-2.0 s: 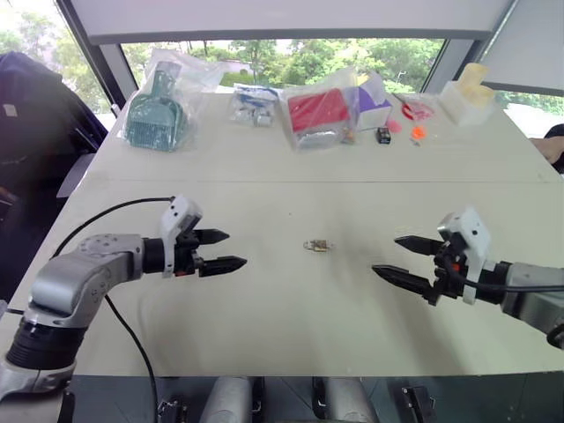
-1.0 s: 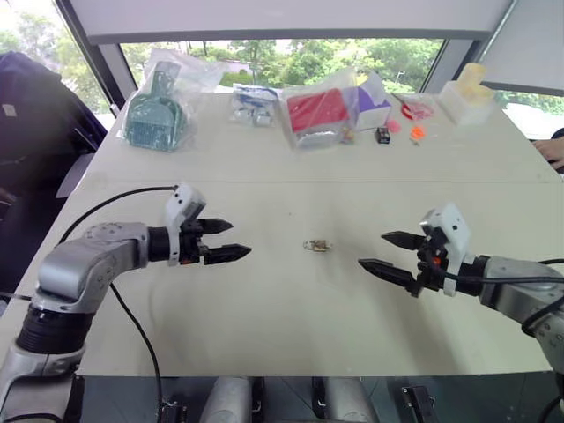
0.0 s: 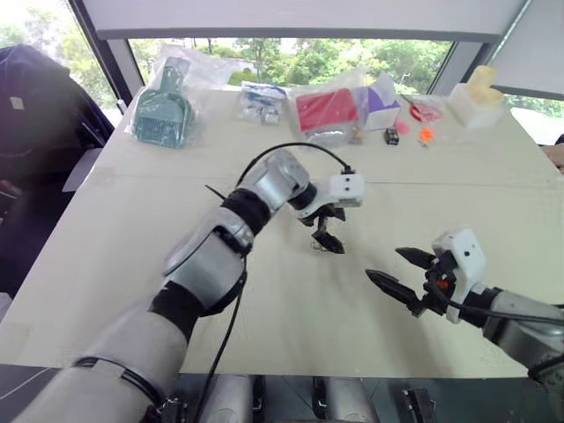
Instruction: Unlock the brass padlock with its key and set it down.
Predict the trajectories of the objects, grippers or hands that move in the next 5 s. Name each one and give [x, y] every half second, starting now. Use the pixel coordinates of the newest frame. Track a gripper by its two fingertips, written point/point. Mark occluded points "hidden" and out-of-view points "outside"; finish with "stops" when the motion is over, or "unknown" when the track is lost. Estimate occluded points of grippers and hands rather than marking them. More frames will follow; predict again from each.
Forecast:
brass padlock: [322, 245] [323, 245] [326, 246] [328, 246] [328, 246] [328, 245] [327, 205] [329, 181] [332, 181] [329, 182] [327, 181]
small silver key: hidden [336, 246] [339, 247] [340, 247] [341, 248] [339, 248] [340, 205] hidden hidden [344, 182] [342, 181]
left gripper: [345, 220]/[345, 253] [330, 229]/[323, 261] [328, 239]/[324, 255] [332, 238]/[328, 260] [336, 239]/[335, 258] [337, 242]/[336, 254] [337, 199]/[336, 212] [341, 173]/[341, 188] [343, 172]/[344, 189] [340, 174]/[341, 191] [339, 173]/[339, 190]
right gripper: [395, 249]/[365, 270] [400, 253]/[366, 269] [396, 249]/[361, 264] [395, 251]/[361, 266] [393, 251]/[360, 265] [391, 249]/[358, 263] [362, 208]/[343, 214] [345, 173]/[336, 176] [350, 170]/[342, 172] stops

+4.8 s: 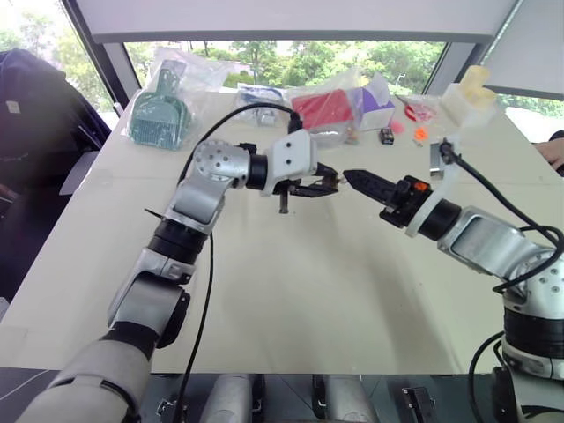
brass padlock: [327, 182] [328, 180] [327, 174] [324, 165] [323, 165] [328, 170] [334, 175] [333, 181] [334, 185] [335, 184] [332, 180]
small silver key: [342, 182] [341, 180] [340, 173] [338, 163] [338, 163] [344, 169] [351, 174] hidden hidden hidden hidden
left gripper: [338, 174]/[338, 190] [339, 172]/[339, 190] [340, 166]/[340, 183] [339, 155]/[338, 173] [338, 155]/[336, 173] [342, 161]/[340, 179] [347, 167]/[344, 184] [348, 173]/[342, 192] [327, 149]/[332, 184] [315, 142]/[329, 177] [313, 151]/[328, 183]
right gripper: [349, 171]/[343, 172] [345, 174]/[341, 176] [341, 170]/[339, 172] [339, 160]/[337, 162] [337, 160]/[335, 162] [337, 169]/[332, 171] [337, 178]/[330, 181] [333, 177]/[328, 181] [335, 179]/[332, 182] [338, 178]/[334, 181] [336, 174]/[332, 177]

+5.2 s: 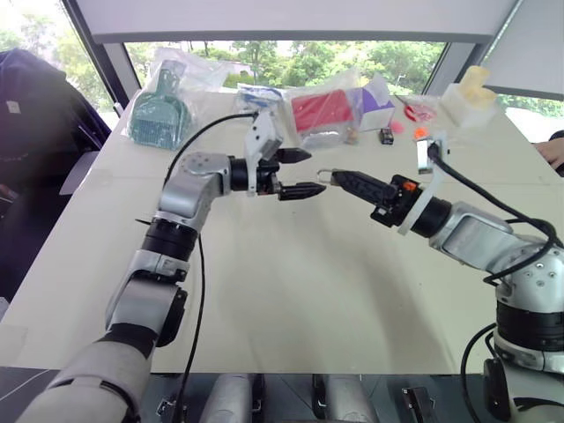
brass padlock: [330, 178] [330, 180] [330, 182] [330, 182] [329, 182] [328, 184] [327, 183] [325, 183] [326, 183] [327, 215] [328, 267]
left gripper: [312, 155]/[326, 188] [309, 138]/[326, 164] [306, 116]/[324, 136] [313, 152]/[328, 176] [308, 159]/[323, 185] [303, 139]/[316, 157] [310, 151]/[324, 172] [308, 164]/[321, 188] [313, 160]/[324, 185] [300, 178]/[313, 206] [285, 211]/[296, 245]
right gripper: [335, 172]/[331, 174] [334, 175]/[330, 177] [334, 178]/[330, 181] [334, 178]/[330, 181] [332, 177]/[328, 180] [332, 179]/[327, 182] [330, 178]/[326, 180] [329, 177]/[325, 180] [328, 179]/[324, 181] [328, 202]/[322, 205] [328, 239]/[321, 242]

